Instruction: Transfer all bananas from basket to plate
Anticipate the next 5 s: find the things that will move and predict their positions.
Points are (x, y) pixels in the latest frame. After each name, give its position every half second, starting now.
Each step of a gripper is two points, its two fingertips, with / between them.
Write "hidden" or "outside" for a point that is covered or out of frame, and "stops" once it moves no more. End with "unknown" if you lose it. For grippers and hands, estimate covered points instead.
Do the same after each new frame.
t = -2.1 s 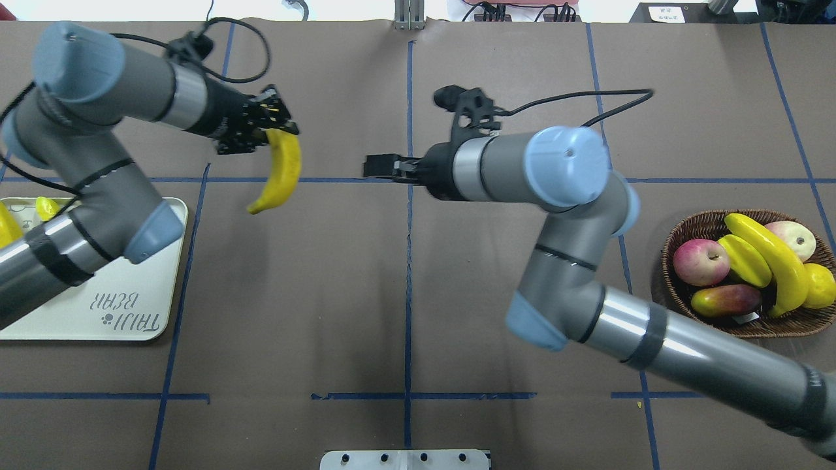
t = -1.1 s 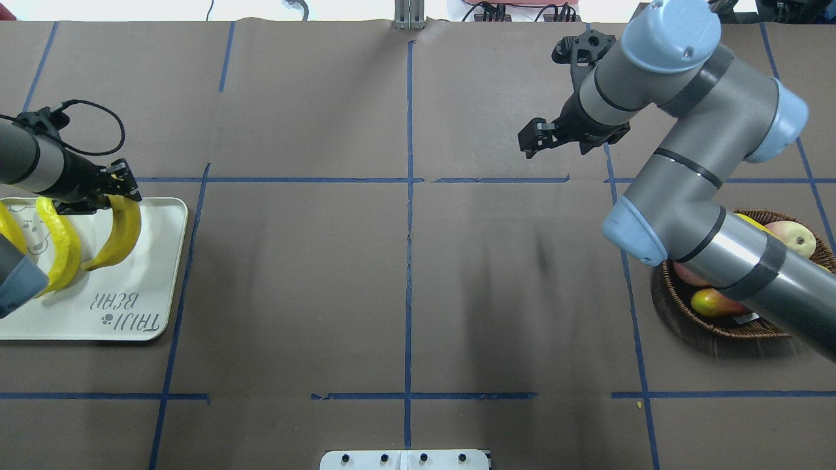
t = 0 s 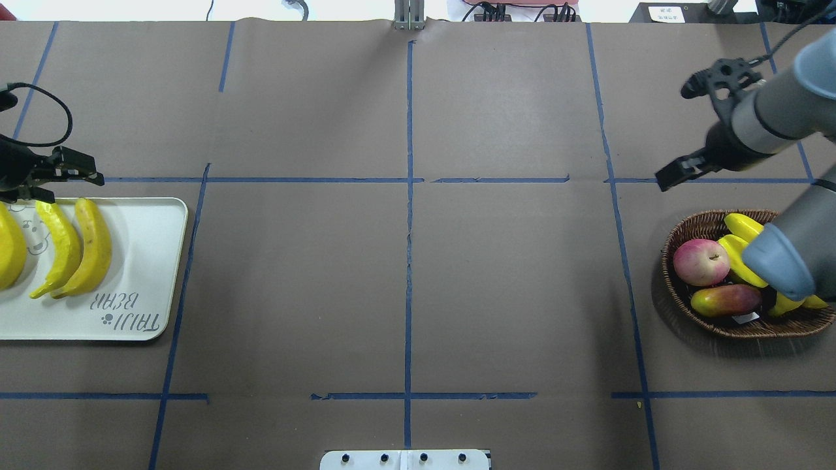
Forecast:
yellow banana: (776, 259) (776, 259) (776, 259) (776, 259) (776, 259) (775, 258) (772, 256) (776, 247) (770, 203) (711, 167) (617, 153)
robot's left gripper: (54, 198)/(100, 182) (66, 184)/(111, 168) (68, 182)/(113, 165) (68, 181)/(114, 165) (68, 181)/(114, 165) (68, 181)/(114, 164) (68, 180)/(114, 164) (68, 181)/(114, 164) (73, 177)/(118, 161) (111, 154)/(154, 135) (181, 134)/(222, 111)
robot's right gripper: (663, 187)/(711, 169) (745, 229)/(790, 206) (761, 248)/(805, 228) (768, 260)/(810, 242) (760, 274)/(795, 257) (764, 279)/(798, 262) (770, 276)/(789, 267) (777, 266)/(796, 257) (776, 226)/(797, 215) (697, 183)/(719, 175) (593, 167)/(614, 165)

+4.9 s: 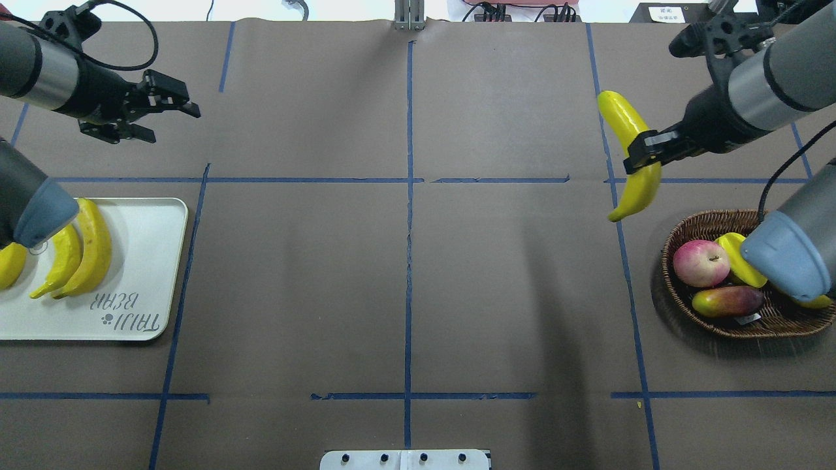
yellow banana: (635, 153) (514, 154) (448, 154) (390, 154) (367, 165) (361, 168) (360, 169) (338, 169) (269, 180) (180, 197) (128, 231)
robot's left gripper: (170, 135)/(211, 111) (229, 129)/(271, 104) (286, 124)/(329, 95) (327, 131)/(370, 101) (342, 140)/(386, 111) (351, 144)/(391, 118) (363, 137)/(379, 126) (350, 133)/(366, 122) (272, 149)/(287, 138) (172, 168)/(187, 157) (109, 210)/(126, 200)
robot's right gripper: (607, 167)/(629, 164) (497, 171)/(518, 171) (402, 166)/(423, 169) (367, 176)/(389, 179) (356, 176)/(378, 179) (350, 174)/(373, 177) (349, 175)/(373, 178) (356, 166)/(408, 174) (442, 152)/(490, 161) (523, 144)/(571, 146) (568, 143)/(618, 139)

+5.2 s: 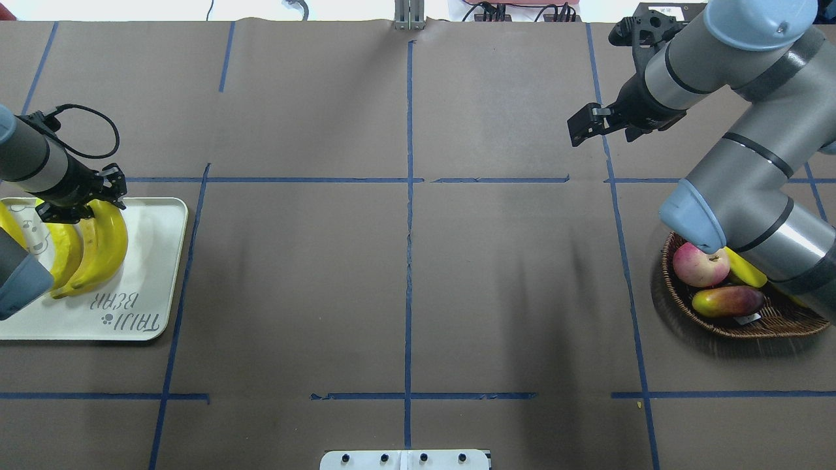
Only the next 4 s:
yellow banana: (106, 245) (121, 247) stops
robot's left gripper: (103, 216)/(120, 206) (78, 219)/(126, 199) outside/(57, 172) outside outside outside stops
robot's right gripper: (574, 142)/(623, 138) (597, 140)/(647, 132) (670, 131)/(721, 118) (776, 130)/(824, 112) outside outside outside outside outside

